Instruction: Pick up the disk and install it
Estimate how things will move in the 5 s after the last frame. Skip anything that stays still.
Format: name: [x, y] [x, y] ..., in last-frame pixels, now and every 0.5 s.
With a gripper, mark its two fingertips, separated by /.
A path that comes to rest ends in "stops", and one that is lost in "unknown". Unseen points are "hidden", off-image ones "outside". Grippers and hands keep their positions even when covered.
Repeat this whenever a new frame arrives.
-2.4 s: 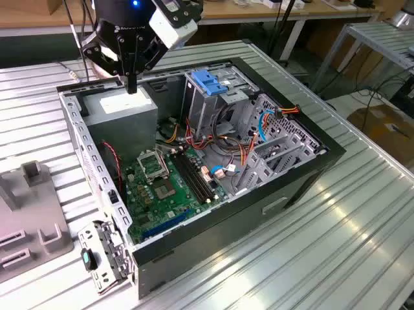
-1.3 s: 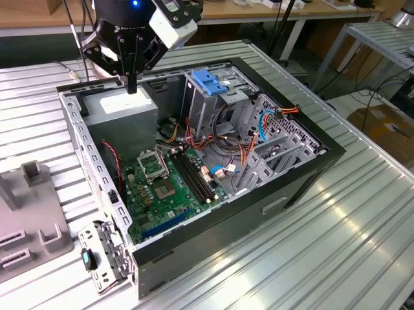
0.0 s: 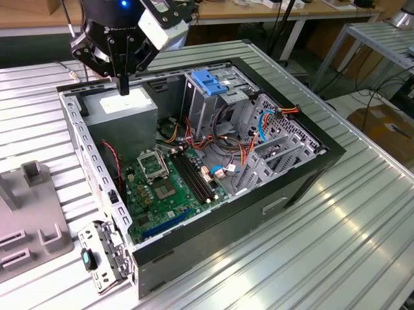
gripper: [123, 94]/[123, 94] [116, 95]/[115, 95] [108, 97]/[107, 97] [103, 98]/[102, 98] [103, 98]/[102, 98] [100, 99]/[99, 99] [92, 100]/[91, 101] [83, 102]/[83, 102] [75, 104]/[75, 104] [67, 106]/[67, 106] [58, 108]/[57, 108]

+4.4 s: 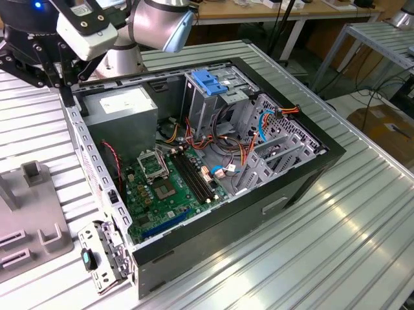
gripper: [69, 105]/[69, 105] [59, 107]/[59, 108] [56, 108]/[56, 108] [56, 108]/[55, 108] [54, 106]/[54, 106] [50, 103]/[49, 103] [42, 101]/[42, 101] [34, 100]/[34, 100] [27, 99]/[27, 99] [20, 98]/[19, 98] [10, 98]/[9, 98]

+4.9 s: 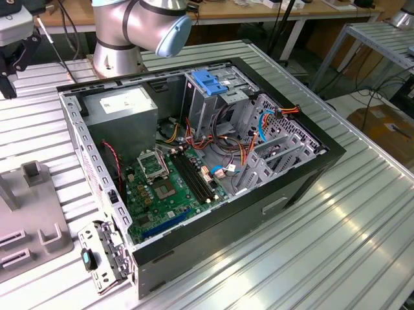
gripper: [11, 98]/[11, 98] [8, 98]/[8, 98] [8, 98]/[7, 98] [8, 98]/[7, 98] [6, 97]/[6, 97] outside outside outside stops

